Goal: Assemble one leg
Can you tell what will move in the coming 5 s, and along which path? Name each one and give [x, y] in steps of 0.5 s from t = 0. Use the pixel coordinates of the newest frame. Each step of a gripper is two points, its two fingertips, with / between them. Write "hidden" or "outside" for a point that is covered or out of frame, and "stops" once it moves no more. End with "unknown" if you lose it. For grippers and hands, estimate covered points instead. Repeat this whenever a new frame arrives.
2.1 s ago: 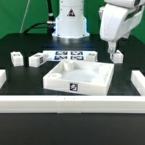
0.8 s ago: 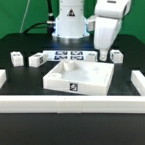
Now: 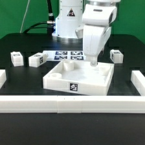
white square tabletop: [80, 77] [80, 77] [80, 76] [80, 77] [86, 79] [96, 82] [100, 83] [109, 85] stops
gripper: [94, 67]/[98, 59] [94, 71]/[98, 63] [96, 68]/[97, 66] [96, 67]/[97, 67] [95, 68]/[95, 67] [99, 71]/[99, 70] [105, 72]/[104, 71] [112, 74]/[112, 73] [112, 75]/[111, 72] [113, 78]/[110, 70] [115, 73]/[112, 65]

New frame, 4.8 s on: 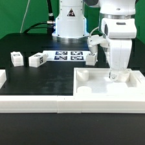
gripper: [113, 78]/[109, 70] [117, 58]/[115, 52] [115, 56]/[117, 50] [108, 53]/[123, 49] [111, 51]/[130, 49] [109, 51]/[128, 49] [109, 50]/[127, 48] [109, 51]/[126, 50] [107, 55]/[124, 54] [110, 55]/[120, 55] [111, 55]/[119, 55]

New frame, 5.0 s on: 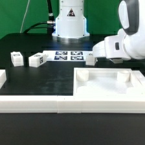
white table leg with tags: [116, 56] [116, 47] [119, 37] [122, 38] [123, 35] [124, 37] [124, 41] [129, 43] [135, 46] [140, 56] [138, 56]
gripper: [111, 55]/[119, 55] [112, 45]/[120, 45] [114, 35]/[122, 35] [117, 38]/[126, 38] [117, 35]/[126, 34] [115, 38]/[123, 37] [120, 41]/[129, 40] [121, 42]/[131, 41] [129, 46]/[138, 44] [134, 55]/[144, 54] [132, 56]/[142, 54]

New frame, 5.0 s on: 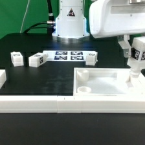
white table leg with tags: [138, 56] [139, 65] [138, 73] [137, 77] [137, 77] [137, 77] [137, 77] [137, 77] [137, 76] [136, 76] [136, 75]
gripper: [132, 56]/[142, 54] [134, 65]/[144, 63] [132, 74]/[142, 72] [131, 77]/[141, 75] [129, 77]/[142, 75] [124, 78]/outside [126, 68]/outside [127, 70]/outside [128, 69]/outside [133, 68]/[143, 65] [130, 68]/[141, 66]

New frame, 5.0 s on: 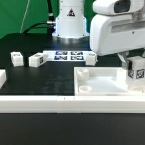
gripper: [130, 68]/[141, 66] [129, 68]/[143, 68] [133, 67]/[144, 69] [133, 66]/outside [128, 67]/outside [130, 69]/outside [128, 70]/outside [131, 70]/[143, 68] [132, 68]/outside [133, 68]/outside [136, 68]/[143, 72]

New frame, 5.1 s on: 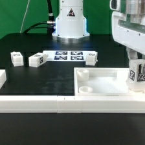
gripper: [136, 68]/[143, 72] [130, 66]/outside [128, 67]/outside [127, 69]/outside [125, 71]/outside [132, 70]/outside [131, 70]/[144, 71] [132, 69]/[143, 72] [134, 68]/[140, 73] [132, 67]/[143, 74] [125, 68]/outside

